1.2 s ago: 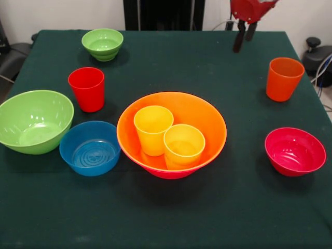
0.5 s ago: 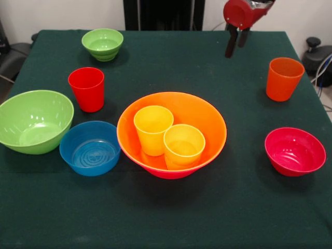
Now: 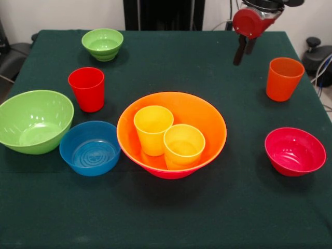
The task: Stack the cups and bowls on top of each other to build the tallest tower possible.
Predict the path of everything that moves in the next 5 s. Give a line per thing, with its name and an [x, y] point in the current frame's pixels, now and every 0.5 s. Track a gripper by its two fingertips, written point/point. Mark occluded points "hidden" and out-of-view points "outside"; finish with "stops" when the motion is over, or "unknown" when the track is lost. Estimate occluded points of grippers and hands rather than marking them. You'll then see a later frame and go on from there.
red gripper with black fingers: [236, 64]/[248, 53] [245, 65]/[256, 54] [252, 66]/[263, 55] [258, 72]/[270, 61] [267, 81]/[279, 70] [275, 85]/[286, 75] [277, 85]/[288, 76] [277, 87]/[289, 77] [280, 87]/[292, 77] [284, 80]/[296, 70] [286, 75]/[298, 65]

